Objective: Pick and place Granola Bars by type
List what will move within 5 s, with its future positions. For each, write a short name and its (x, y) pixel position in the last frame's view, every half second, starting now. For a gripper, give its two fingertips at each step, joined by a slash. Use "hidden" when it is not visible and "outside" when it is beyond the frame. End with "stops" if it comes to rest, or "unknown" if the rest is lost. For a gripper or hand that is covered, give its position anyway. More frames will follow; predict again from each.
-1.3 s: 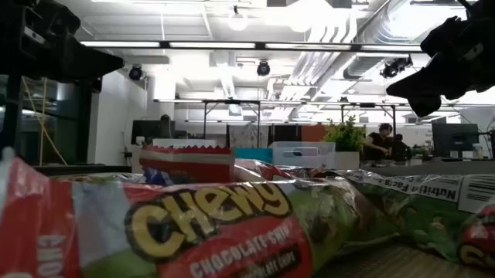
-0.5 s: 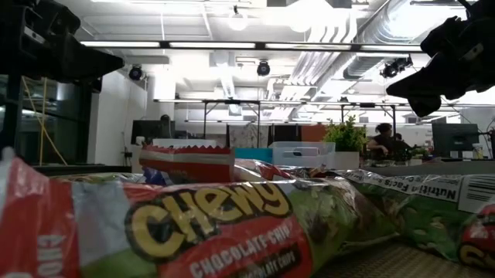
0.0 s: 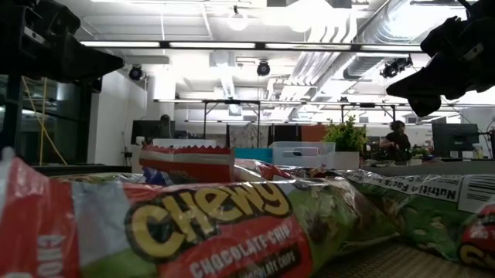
right gripper: (387, 93)/(387, 89) (387, 93)/(387, 89) (387, 93)/(387, 89) (387, 91)/(386, 87) (386, 74)/(385, 70) outside outside outside outside outside (302, 30)/(414, 0)

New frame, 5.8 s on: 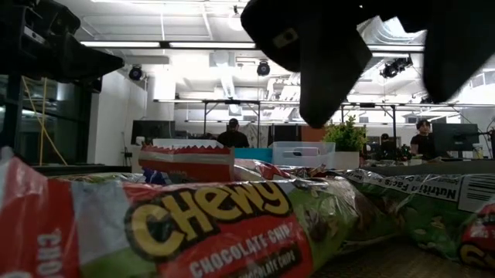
red and green Chewy chocolate chip bar: (193, 233) (193, 233) (193, 233) (190, 229) (191, 228) (196, 220) (196, 212) (280, 8) hidden (251, 16) (262, 47)
red and green Chewy bar with white stripe: (224, 181) (224, 181) (224, 181) (222, 180) (230, 189) (236, 201) hidden (238, 202) stops
right gripper: (315, 127)/(437, 102) (293, 168)/(412, 165) (299, 175)/(430, 173) (296, 224)/(399, 254) (296, 231)/(358, 260) (315, 229)/(361, 253) (333, 221)/(374, 244) outside outside (254, 17)/(263, 25) (265, 48)/(274, 54)

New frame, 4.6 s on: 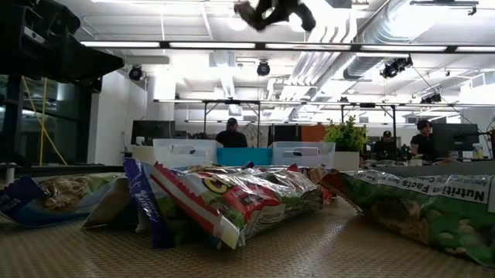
red and green Chewy chocolate chip bar: (251, 16) (265, 55) (280, 94) (289, 118) (289, 120) (288, 130) (291, 146) (292, 158) (292, 161) hidden hidden
right gripper: (254, 17)/(263, 25) (268, 56)/(277, 61) (282, 95)/(290, 98) (291, 120)/(298, 120) (290, 121)/(297, 122) (289, 130)/(296, 132) (292, 145)/(299, 147) (292, 158)/(299, 159) (290, 160)/(299, 162) (284, 155)/(300, 160) (284, 104)/(298, 112)

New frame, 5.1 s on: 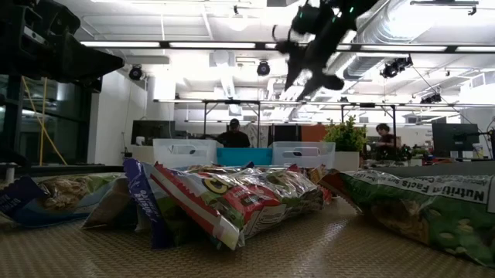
blue granola bar with red ends: (432, 181) (432, 181) (432, 181) (432, 181) (432, 181) (432, 181) (432, 181) (430, 180) (428, 180) (428, 180) (423, 175)
right gripper: (285, 91)/(297, 100) (305, 60)/(321, 74) (382, 38)/(408, 49) (441, 5)/(483, 19) (403, 84)/(459, 99) (406, 160)/(476, 175) (367, 168)/(433, 173) (362, 192)/(434, 198) (365, 208)/(433, 214) (380, 210)/(425, 215) (384, 204)/(413, 208)

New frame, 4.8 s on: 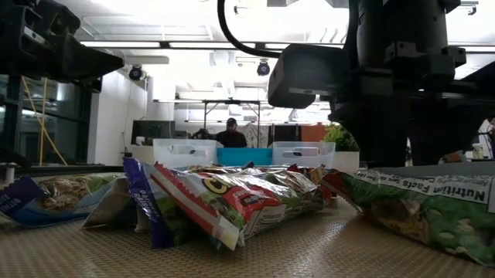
blue granola bar with red ends: (427, 180) (418, 167) (410, 154) (344, 97) (265, 11) hidden hidden (269, 2) (288, 41) (290, 86) (297, 125)
right gripper: (389, 211)/(418, 215) (377, 194)/(406, 199) (366, 178)/(394, 182) (308, 119)/(334, 120) (254, 17)/(270, 22) outside outside outside (284, 39)/(292, 42) (285, 87)/(294, 89) (291, 126)/(300, 126)

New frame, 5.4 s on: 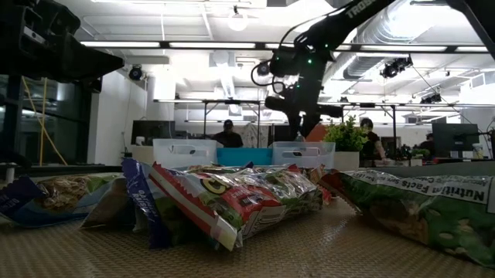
blue granola bar with red ends: (300, 141) (303, 147) (304, 152) (304, 156) (303, 159) hidden hidden hidden hidden hidden hidden
right gripper: (294, 139)/(303, 139) (298, 144)/(306, 144) (299, 151)/(308, 151) (295, 154)/(308, 155) (291, 158)/(309, 160) (287, 143)/(304, 146) (281, 116)/(295, 120) (275, 89)/(285, 94) (269, 48)/(276, 57) outside outside

